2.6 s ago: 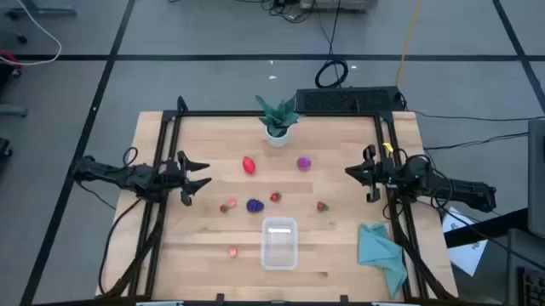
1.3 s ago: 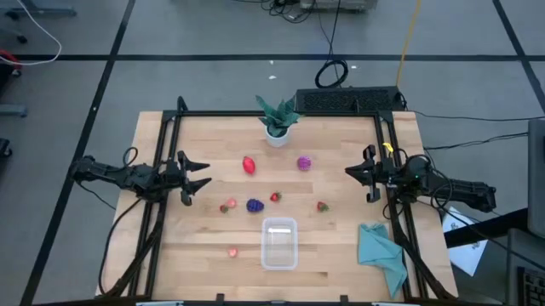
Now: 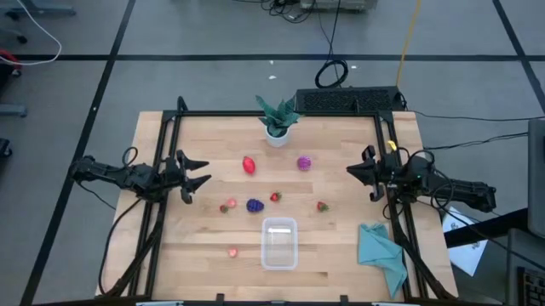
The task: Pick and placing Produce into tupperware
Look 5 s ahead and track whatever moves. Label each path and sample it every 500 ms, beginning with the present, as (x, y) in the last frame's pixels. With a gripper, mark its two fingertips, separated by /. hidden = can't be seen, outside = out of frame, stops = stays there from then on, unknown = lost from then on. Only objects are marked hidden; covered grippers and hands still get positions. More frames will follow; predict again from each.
robot's left gripper: (210, 164)/(212, 177) (208, 162)/(209, 174) (197, 140)/(202, 154) (211, 123)/(222, 135) (214, 138)/(225, 147) (230, 144)/(236, 156) (237, 157)/(244, 168) (234, 153)/(245, 160) (236, 148)/(247, 153) (236, 150)/(249, 156) (236, 156)/(253, 161)
robot's right gripper: (345, 171)/(345, 171) (349, 169)/(349, 169) (372, 157)/(372, 157) (359, 160)/(359, 160) (342, 152)/(342, 152) stops

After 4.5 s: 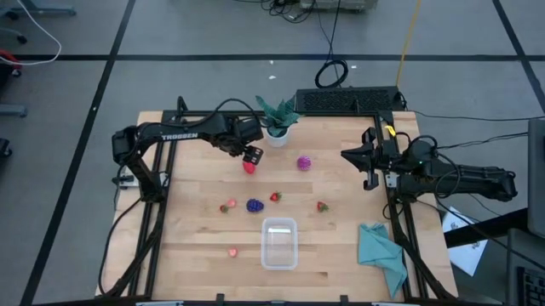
robot's left gripper: (236, 150)/(249, 156) (236, 156)/(253, 161) (246, 161)/(263, 162) (243, 167)/(260, 166) stops
robot's right gripper: (342, 153)/(342, 153) (342, 153)/(342, 153) (344, 157)/(344, 157) (345, 164)/(345, 164) stops

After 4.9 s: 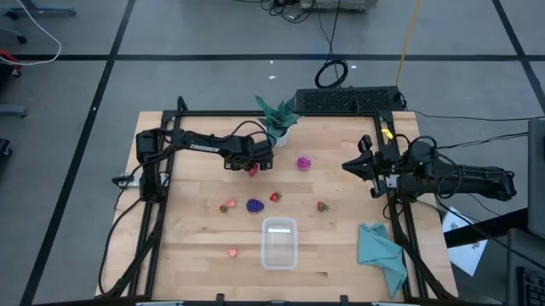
large red toy fruit: (254, 168) (254, 168) (254, 169) (254, 169) (255, 170) (258, 182) (264, 196) (275, 213) (280, 221) (279, 227) (273, 226)
robot's left gripper: (244, 166)/(261, 166) (245, 166)/(260, 166) (248, 166)/(259, 166) (248, 167)/(260, 167) (251, 167)/(262, 169) (253, 171)/(264, 172) (268, 195)/(278, 198) (278, 218)/(286, 224) (281, 219)/(289, 226) (283, 229)/(289, 239) (271, 226)/(279, 235)

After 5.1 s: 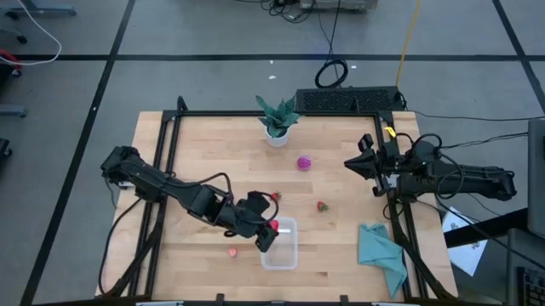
large red toy fruit: (272, 226) hidden (267, 236) (271, 236) (272, 236) (272, 236) (272, 236) (273, 237) stops
robot's left gripper: (272, 224)/(280, 233) (272, 228)/(281, 237) (271, 230)/(281, 239) (276, 231)/(285, 240) stops

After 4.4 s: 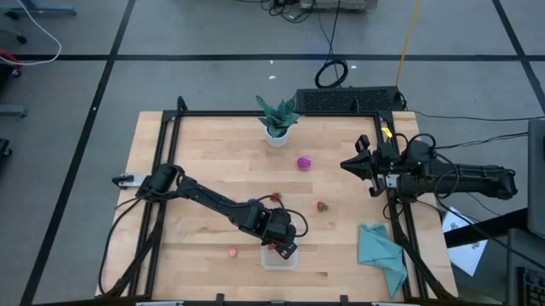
robot's left gripper: (277, 235)/(286, 243) (277, 233)/(286, 242) (278, 233)/(286, 243) (278, 233)/(286, 243) (277, 233)/(286, 242) (279, 232)/(288, 241) (278, 231)/(289, 242) (281, 229)/(292, 240) (259, 216)/(272, 229) (254, 203)/(263, 218) (249, 198)/(255, 214)

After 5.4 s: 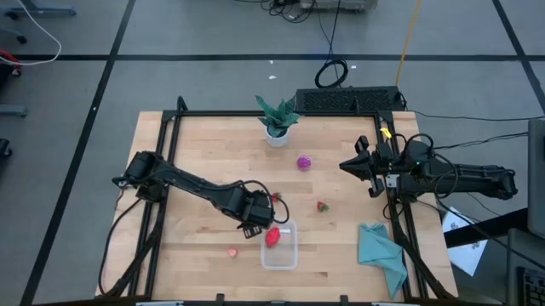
robot's left gripper: (246, 200)/(252, 216) (249, 199)/(254, 215) (251, 196)/(255, 212) (251, 194)/(255, 210) (253, 193)/(256, 209) (251, 198)/(254, 213) (252, 199)/(255, 214) (245, 197)/(248, 212) (250, 189)/(254, 204) (249, 189)/(254, 204) (256, 188)/(259, 205)

